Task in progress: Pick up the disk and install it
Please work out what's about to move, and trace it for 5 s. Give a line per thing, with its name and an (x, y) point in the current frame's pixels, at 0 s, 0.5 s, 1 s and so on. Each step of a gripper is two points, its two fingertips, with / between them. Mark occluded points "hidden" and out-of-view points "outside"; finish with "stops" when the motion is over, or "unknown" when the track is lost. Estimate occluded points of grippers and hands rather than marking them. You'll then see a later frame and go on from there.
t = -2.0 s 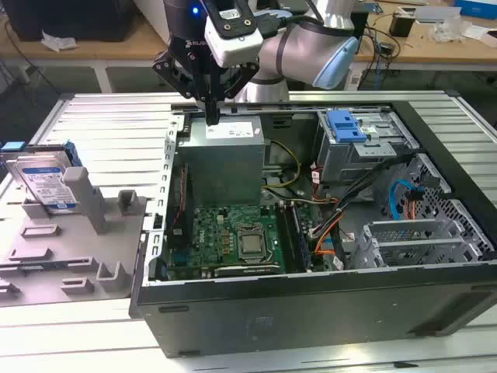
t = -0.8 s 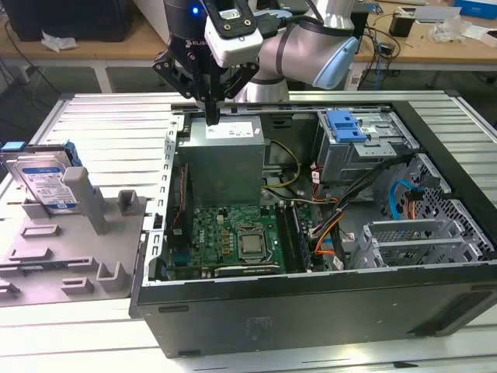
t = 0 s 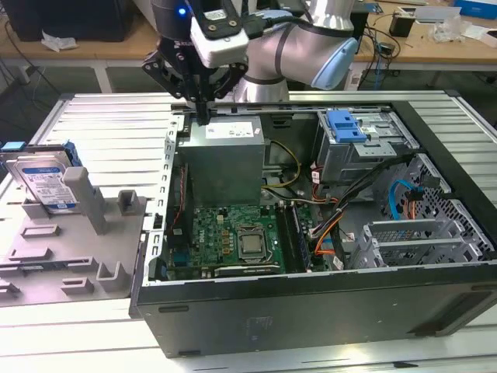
gripper: (206, 124)/(206, 124) (191, 120)/(191, 120) (179, 118)/(179, 118) (162, 116)/(161, 116) (143, 116)/(143, 116) (121, 116)/(121, 116) (101, 117)/(101, 117) (82, 117)/(82, 117) (63, 116)/(63, 116) (41, 116)/(40, 116) (23, 116)/(22, 116)

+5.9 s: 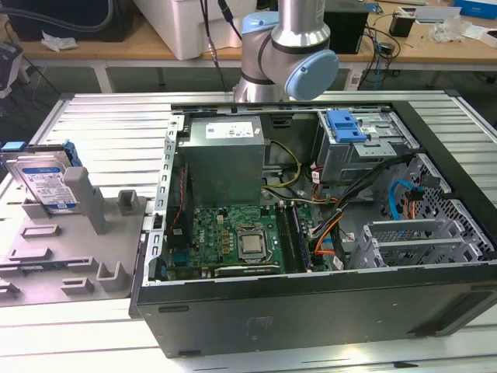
gripper: (8, 117)/(8, 117) (8, 116)/(8, 116) (8, 116)/(8, 116) (8, 116)/(7, 116) (9, 116)/(8, 116) (5, 117)/(5, 117) (4, 118)/(4, 118) (4, 118)/(3, 118) (9, 118)/outside (11, 118)/outside (17, 116)/outside

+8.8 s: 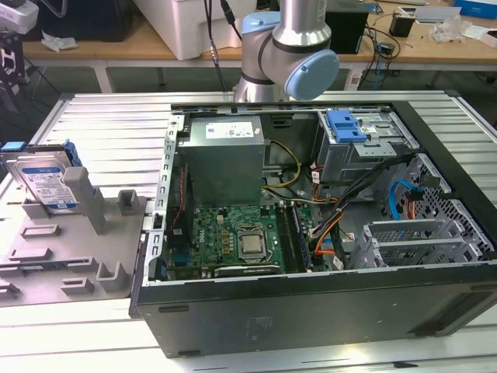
gripper: (14, 117)/outside (13, 117)/outside (13, 117)/outside (13, 117)/outside (17, 117)/(1, 133) (17, 117)/(1, 133) (17, 118)/(1, 134) (15, 119)/outside (13, 119)/outside stops

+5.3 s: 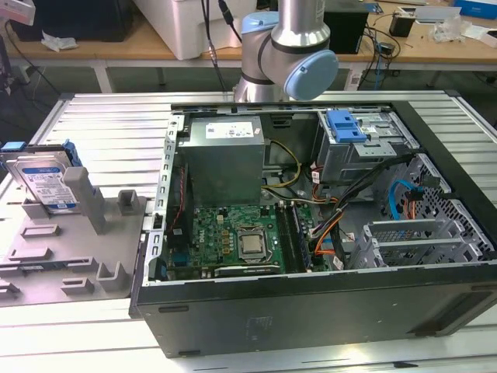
gripper: (9, 119)/outside (9, 119)/outside (8, 120)/outside (8, 121)/outside (9, 123)/outside (10, 126)/outside (11, 128)/outside (12, 131)/outside (14, 133)/(2, 150) (15, 135)/(3, 152) (15, 137)/(2, 154)

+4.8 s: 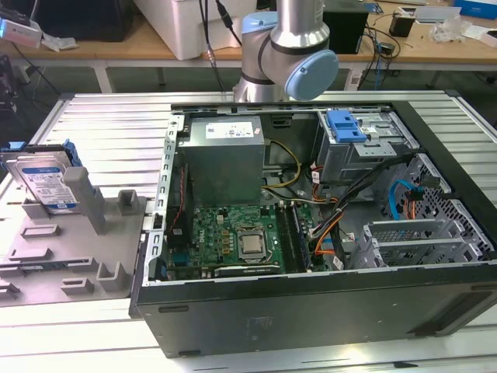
gripper: (15, 136)/(3, 153) (15, 139)/(3, 156) (17, 142)/(5, 158) (19, 145)/(7, 162) (20, 148)/(9, 164) (21, 150)/(10, 167) (22, 152)/(11, 169) (23, 154)/(13, 171) (24, 156)/(14, 173) stops

